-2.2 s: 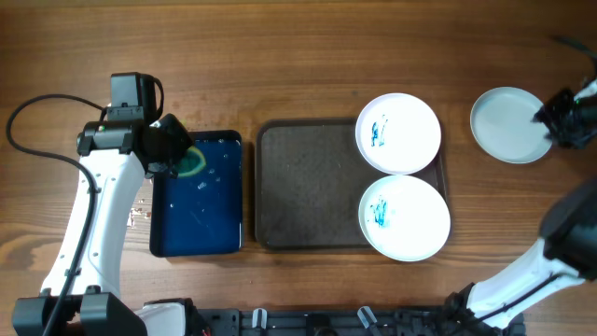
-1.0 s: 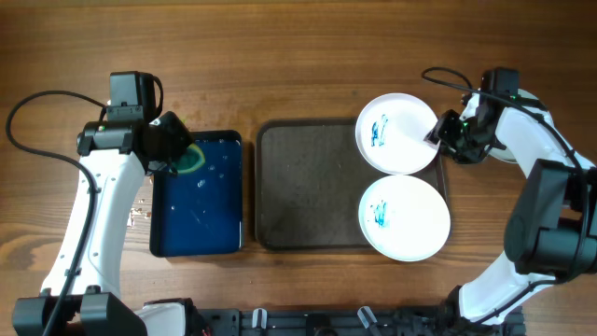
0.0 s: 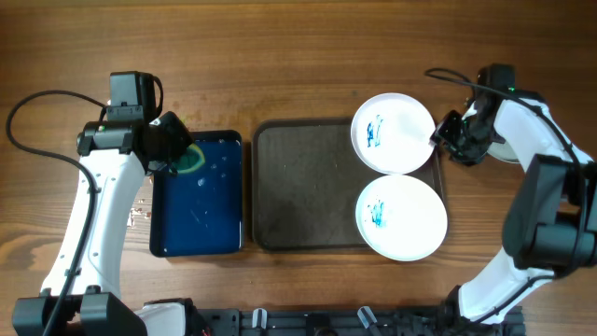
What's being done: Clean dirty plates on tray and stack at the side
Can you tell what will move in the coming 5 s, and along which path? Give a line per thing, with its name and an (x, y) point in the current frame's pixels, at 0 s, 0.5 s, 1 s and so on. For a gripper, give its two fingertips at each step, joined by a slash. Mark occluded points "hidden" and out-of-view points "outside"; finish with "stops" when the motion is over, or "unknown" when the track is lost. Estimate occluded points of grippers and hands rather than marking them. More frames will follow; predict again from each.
white plate with blue marks: (394, 133) (394, 133) (394, 133) (394, 133) (393, 127) (381, 125) (334, 153) (320, 170) (319, 172) (316, 175) (304, 183)
green and yellow sponge: (188, 159) (188, 159) (188, 160) (188, 161) (188, 162) (188, 164) (190, 171) (199, 197) (202, 189) (213, 167) (267, 163)
robot's left gripper: (177, 145)/(177, 145) (177, 145)/(177, 145) (177, 145)/(177, 145) (177, 146)/(177, 146) (177, 148)/(178, 148) (177, 150)/(178, 150) (177, 150)/(178, 149) (195, 188)/(195, 188) (195, 180)/(195, 180) (205, 162)/(205, 162) (273, 157)/(273, 157)
robot's right gripper: (433, 142)/(451, 155) (421, 141)/(439, 152) (412, 149)/(431, 161) (414, 152)/(434, 165) (414, 143)/(429, 153) (424, 141)/(425, 142) (361, 155)/(361, 155) (359, 163)/(359, 163) (359, 164)/(359, 164) (357, 163)/(357, 163) (334, 177)/(335, 177)

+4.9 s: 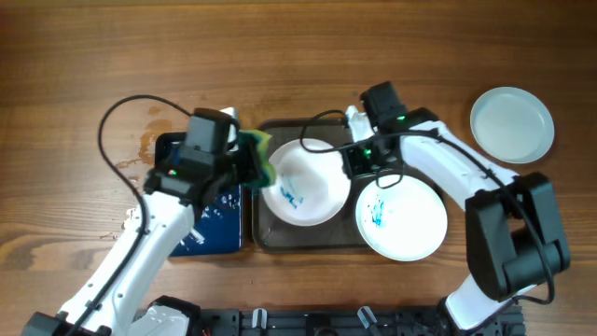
green and yellow sponge: (258, 159) (300, 181) (307, 187) (315, 186) (288, 182) (310, 191) (285, 193) (284, 198) (311, 198) (291, 185) (275, 193)
robot's left gripper: (257, 158)/(257, 158) (298, 177)/(298, 177) (306, 182)/(306, 182) (312, 181)/(312, 181) (264, 179)/(264, 179) (323, 188)/(323, 188) (268, 175)/(268, 175) (274, 199)/(274, 199) (313, 198)/(313, 198) (292, 178)/(292, 178) (265, 190)/(265, 190)
robot's right gripper: (343, 171)/(343, 171) (337, 182)/(337, 182) (341, 180)/(342, 180) (341, 179)/(341, 179) (337, 180)/(337, 180) (340, 181)/(340, 181) (340, 182)/(340, 182) (337, 186)/(338, 186) stops

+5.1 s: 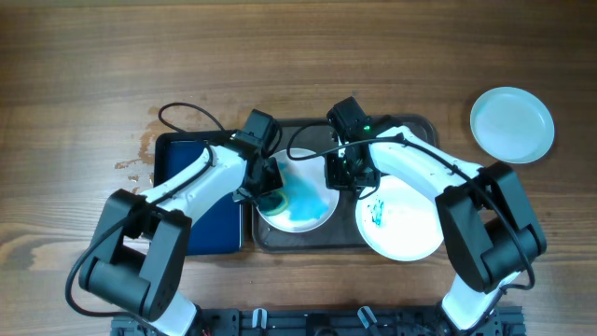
white plate with blue marks: (297, 190) (297, 190) (297, 190) (298, 190) (297, 184) (297, 175) (300, 175) (301, 179) stops
green and yellow sponge: (272, 196) (287, 190) (302, 185) (284, 190) (273, 186) (272, 170) hidden hidden (318, 193) (282, 177) (249, 169)
robot's left gripper: (265, 194)/(265, 194) (303, 197)/(303, 197) (310, 181)/(311, 181) (277, 192)/(277, 192) (267, 175)/(267, 175) (263, 157)/(264, 157) (276, 138)/(276, 138) (277, 160)/(277, 160) (319, 188)/(319, 188) (280, 169)/(280, 169) (240, 156)/(240, 156)

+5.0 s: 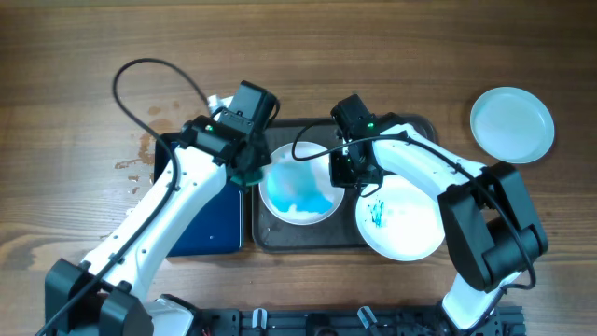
white plate with blue marks: (301, 183) (302, 170) (307, 166) (320, 171) (313, 154) (264, 156) (232, 159) (214, 151) (204, 140) (196, 128) (189, 120)
green and yellow sponge: (249, 169) (193, 177) (168, 180) (165, 180) (166, 176) (142, 180) (114, 189) stops
robot's left gripper: (240, 156)/(240, 156) (178, 166)/(178, 166) (153, 166)/(153, 166) (153, 166)/(153, 166) (153, 163)/(153, 163) (132, 166)/(132, 166) (96, 182)/(96, 182) stops
robot's right gripper: (343, 184)/(343, 184) (344, 169)/(344, 169) (349, 158)/(349, 158) (365, 163)/(365, 163) (360, 147)/(361, 147) (306, 136)/(306, 136) (269, 135)/(269, 135) (243, 128)/(244, 127) (209, 116)/(209, 115) (207, 109)/(207, 109) (188, 92)/(188, 92)

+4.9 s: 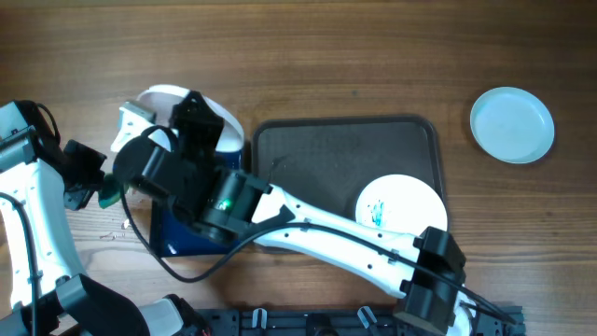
white plate with blue marks: (189, 119) (189, 125) (192, 126) (197, 130) (196, 139) (202, 156) (290, 96) (467, 83) (512, 136) (506, 124) (511, 124)
green and yellow sponge: (112, 189) (112, 189) hidden hidden hidden (112, 189) (117, 187) (164, 167) stops
robot's left gripper: (98, 181)/(98, 181) (98, 181)/(98, 181) (98, 181)/(98, 181) (98, 182)/(98, 182) (98, 181)/(98, 181) (98, 181)/(98, 181) (102, 178)/(102, 178) (155, 155)/(155, 155) stops
robot's right gripper: (192, 93)/(192, 93) (180, 101)/(180, 101) (178, 105)/(178, 104) (191, 106)/(191, 106) (190, 112)/(190, 112) (208, 124)/(208, 124) (334, 78)/(334, 78) (521, 104)/(522, 104) (542, 167)/(542, 167) (536, 150)/(538, 155) (525, 138)/(531, 152)

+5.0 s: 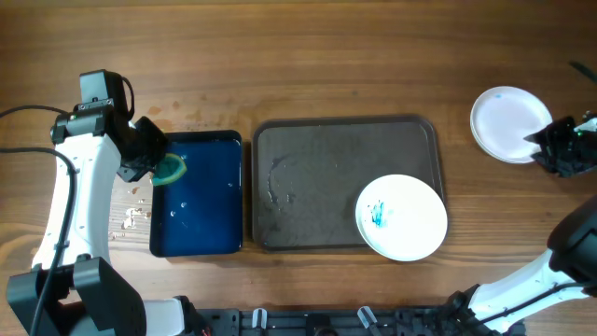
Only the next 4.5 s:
robot's right gripper: (525, 138)/(531, 152) (464, 110)/(477, 118) (451, 190)/(464, 199) (423, 248)/(436, 261) (417, 239)/(428, 250) (416, 235)/(426, 244) (435, 228)/(446, 236) (426, 243)/(438, 253) (424, 238)/(436, 249) (422, 211)/(422, 211)

